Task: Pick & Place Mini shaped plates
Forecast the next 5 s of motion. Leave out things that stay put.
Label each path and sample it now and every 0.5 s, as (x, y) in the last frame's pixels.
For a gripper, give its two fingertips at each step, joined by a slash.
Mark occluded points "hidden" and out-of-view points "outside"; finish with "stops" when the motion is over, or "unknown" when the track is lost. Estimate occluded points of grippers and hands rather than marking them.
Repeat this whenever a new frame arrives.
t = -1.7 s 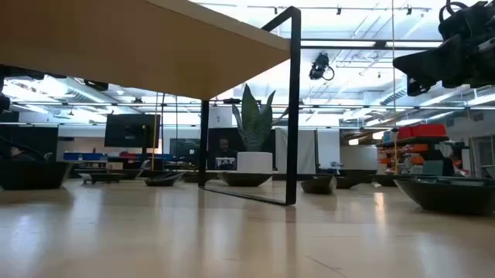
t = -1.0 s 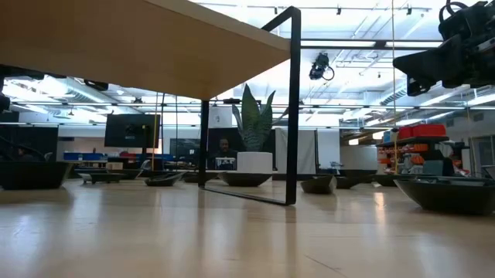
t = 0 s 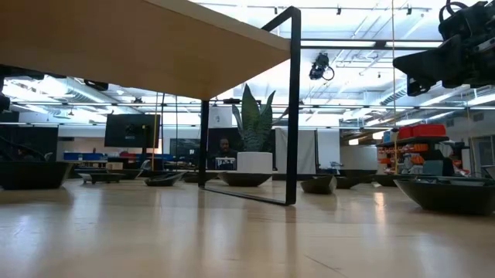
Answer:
robot's left gripper: (114, 59)/(112, 58) (114, 59)/(112, 58) (114, 59)/(112, 58) (117, 52)/(115, 50) outside outside outside outside outside stops
robot's right gripper: (396, 63)/(394, 64) (396, 63)/(394, 64) (396, 63)/(394, 64) (394, 58)/(392, 59) (395, 44)/(394, 46) (419, 13)/(417, 15) outside (489, 8)/(486, 10) outside stops

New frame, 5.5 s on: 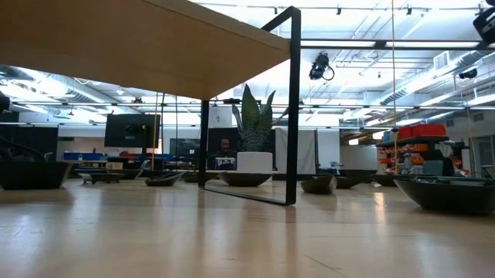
robot's right gripper: outside outside outside outside outside/(467, 2) (418, 11)/(417, 13) (385, 49)/(385, 51) (367, 83)/(368, 84) (351, 101)/(353, 103) (335, 126)/(349, 131) (324, 142)/(341, 148)

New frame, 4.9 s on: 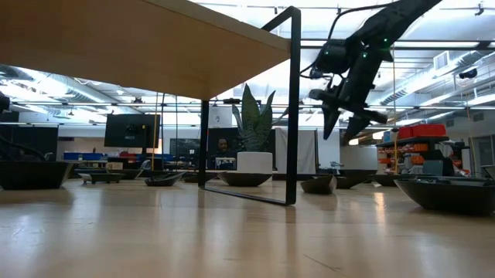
small dark plate: (336, 177) (336, 177) (336, 177) (336, 177) (336, 177) (336, 177) (329, 166) hidden hidden hidden hidden
robot's right gripper: (325, 139)/(342, 145) (330, 158)/(347, 164) (336, 173)/(354, 177) (331, 178)/(348, 183) (336, 180)/(344, 183) (339, 181)/(341, 182) (336, 166)/(336, 166) (329, 129)/(329, 129) (312, 78)/(312, 78) (292, 22)/(292, 22) outside

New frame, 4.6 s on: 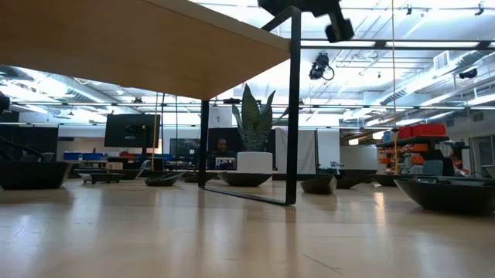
robot's right gripper: (287, 12)/(287, 12) outside outside outside outside outside outside outside outside (200, 15)/(200, 15) (206, 37)/(206, 37)

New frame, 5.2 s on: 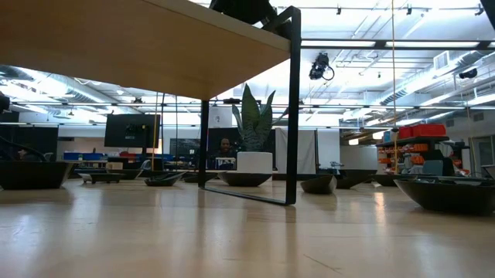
robot's right gripper: (206, 36)/(206, 36) (203, 38)/(203, 38) (214, 15)/(214, 15) (219, 33)/(219, 33) (214, 40)/(214, 40) (215, 42)/(215, 42) (224, 50)/(224, 50) (224, 50)/(224, 50) (219, 45)/(228, 54) (219, 35)/(232, 51) outside/(234, 7)

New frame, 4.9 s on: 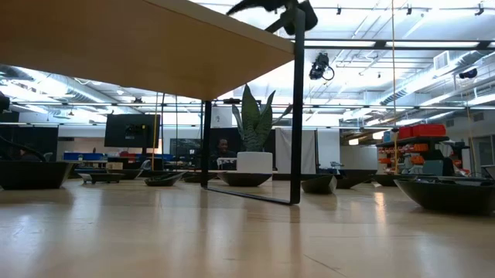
robot's right gripper: outside/(232, 16) outside/(245, 3) (294, 46)/(300, 58) (343, 108)/(350, 116) (339, 129)/(347, 137) (345, 143)/(352, 148) (350, 159)/(359, 164) (353, 173)/(363, 177) (353, 175)/(361, 179) (352, 175)/(359, 178) (357, 182)/(365, 185)

